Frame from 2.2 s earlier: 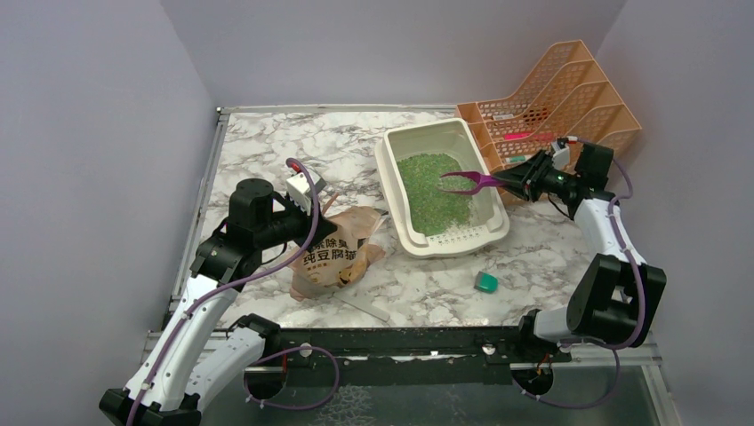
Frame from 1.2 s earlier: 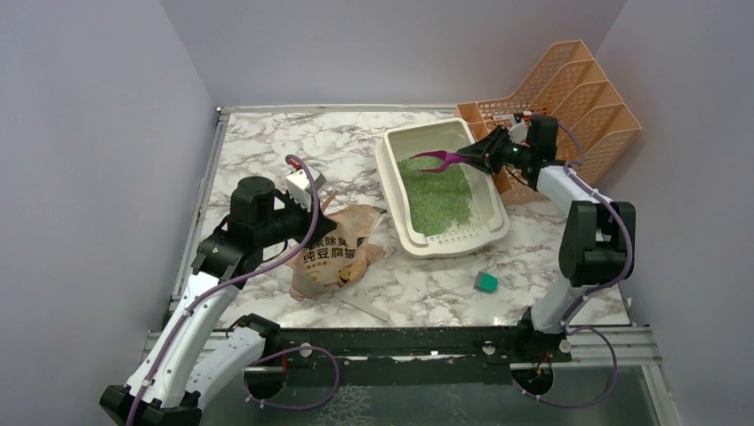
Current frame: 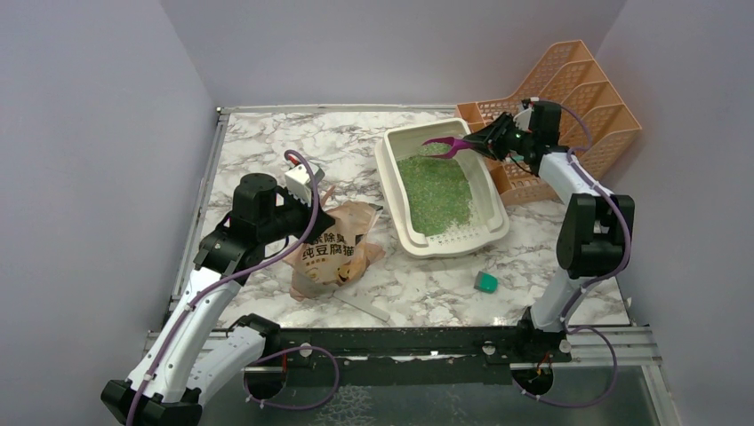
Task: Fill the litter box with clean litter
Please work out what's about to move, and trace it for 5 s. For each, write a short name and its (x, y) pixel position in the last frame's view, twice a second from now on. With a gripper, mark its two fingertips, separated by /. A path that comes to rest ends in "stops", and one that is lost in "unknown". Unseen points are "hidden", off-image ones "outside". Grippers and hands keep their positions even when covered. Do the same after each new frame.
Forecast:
purple plastic scoop: (451, 146) (456, 143) (463, 139) (476, 139) (478, 163) (472, 191) (456, 181) (447, 165) (439, 149) hidden (446, 157)
robot's right gripper: (464, 139)/(467, 145) (452, 141)/(455, 146) (477, 133)/(481, 138) (490, 131)/(494, 136) (491, 161)/(496, 166) (493, 177)/(498, 181) (478, 159)/(484, 161) (440, 160)/(448, 159) (441, 144)/(450, 142) (452, 137)/(460, 135) (446, 160)/(454, 159)

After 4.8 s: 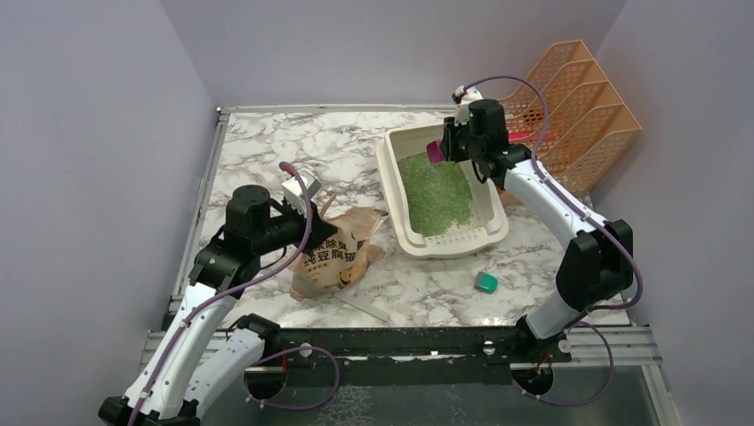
purple plastic scoop: (441, 149) (454, 168) (465, 178) (451, 165) (424, 164) (405, 186) (385, 205) (371, 220) (365, 224) (363, 224) (360, 228)
robot's right gripper: (442, 146)/(451, 145) (453, 163)/(462, 162) (464, 173)/(473, 171) (459, 154)/(468, 153) (437, 157)/(444, 155) (424, 170)/(429, 169) (396, 191)/(400, 190) (373, 209)/(379, 206) (352, 229)/(358, 226) (365, 215)/(372, 211) (346, 233)/(351, 231)

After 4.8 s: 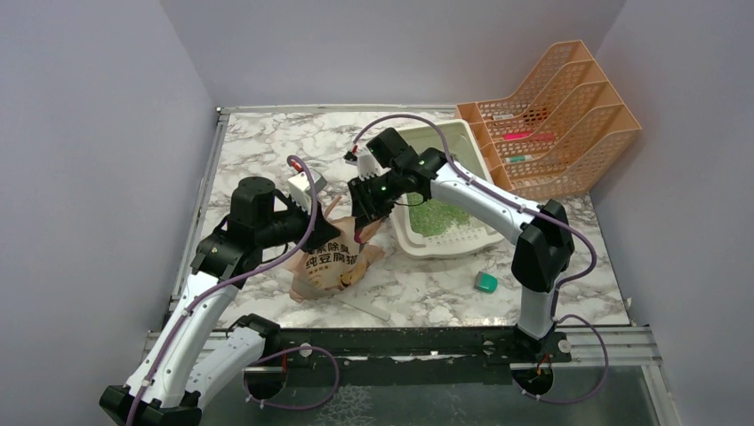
purple plastic scoop: (360, 228) (360, 228) (365, 223) (373, 217) (377, 215) (379, 214) (382, 210) (385, 207) (387, 204) stops
robot's right gripper: (350, 231)/(356, 228) (344, 231)/(347, 231) (362, 214)/(364, 217) (382, 202)/(383, 206) (387, 201)/(388, 206) (394, 197)/(395, 202) (394, 198)/(396, 203) (402, 191)/(402, 196) (407, 187)/(408, 193) (412, 186)/(413, 191) (416, 186)/(417, 192)

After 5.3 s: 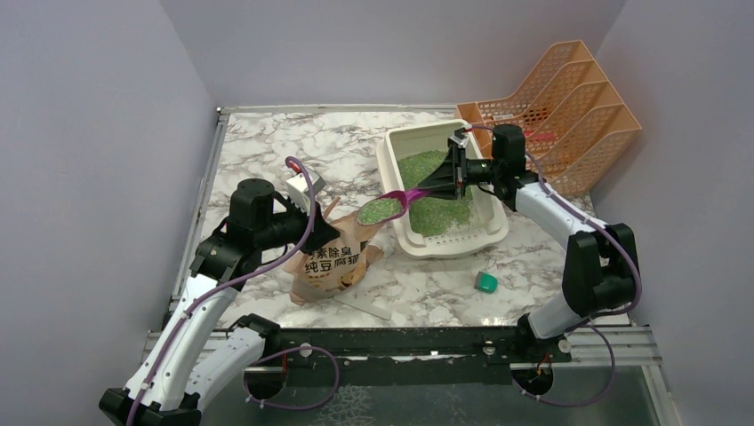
purple plastic scoop: (392, 202) (402, 201) (421, 190) (438, 187) (456, 184) (471, 181) (461, 157) (441, 149) (433, 144) (439, 142) (457, 141)
robot's right gripper: (419, 186)/(420, 191) (431, 186)/(432, 192) (451, 176)/(450, 182) (486, 169)/(485, 175) (490, 173)/(489, 179) (493, 173)/(494, 179) (475, 148)/(478, 154) (458, 142)/(462, 147) (449, 137)/(452, 143) (452, 134)/(455, 140) (472, 133)/(475, 139)

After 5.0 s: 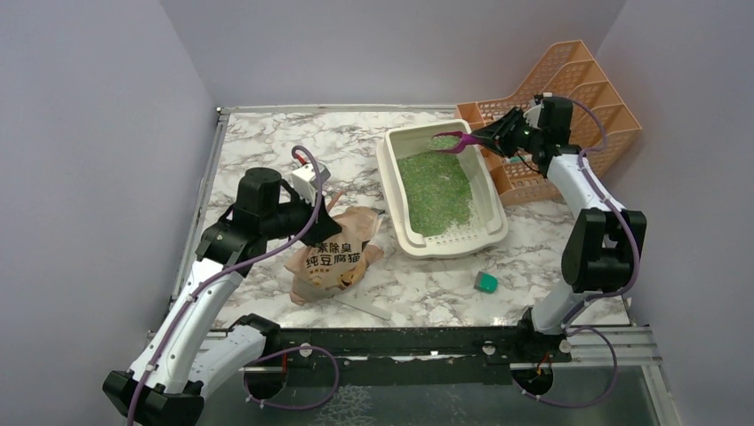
purple plastic scoop: (458, 141) (472, 150) (484, 154) (491, 167) (487, 189) (505, 176) (472, 184) (464, 190) (468, 178) (459, 162) (427, 169)
robot's right gripper: (473, 134)/(476, 140) (490, 145)/(494, 150) (499, 149)/(504, 154) (510, 161)/(514, 167) (497, 196)/(502, 202) (525, 166)/(532, 171) (499, 171)/(506, 174) (460, 182)/(468, 182) (471, 178)/(480, 177) (466, 154)/(475, 154) (441, 156)/(448, 156)

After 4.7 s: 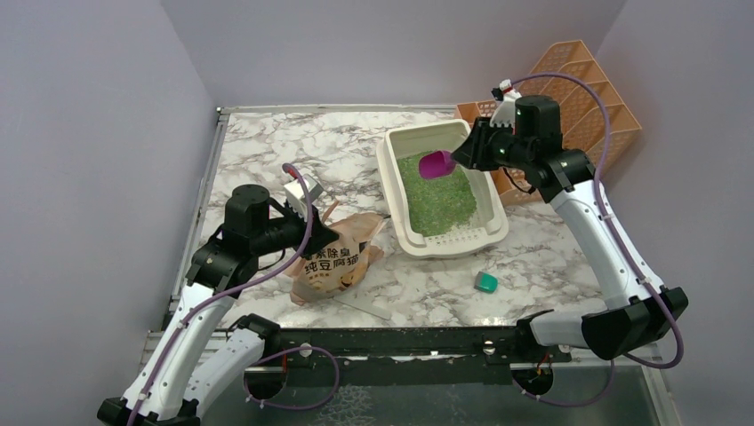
purple plastic scoop: (444, 162) (412, 175) (394, 199) (383, 213) (376, 217) (374, 218) (370, 219) (360, 224) (355, 228) stops
robot's left gripper: (339, 234)/(339, 234) (339, 233)/(340, 233) (339, 233)/(339, 233) (339, 234)/(340, 234) (330, 224)/(343, 234) (323, 244)/(331, 248) (322, 249)/(323, 249) stops
robot's right gripper: (453, 155)/(461, 155) (429, 161)/(434, 161) (413, 183)/(416, 182) (398, 197)/(403, 196) (383, 202)/(388, 201) (379, 204)/(385, 203) (376, 206)/(382, 205) (351, 227)/(358, 224) (359, 215)/(367, 211) (346, 233)/(353, 229) (350, 231)/(357, 227)

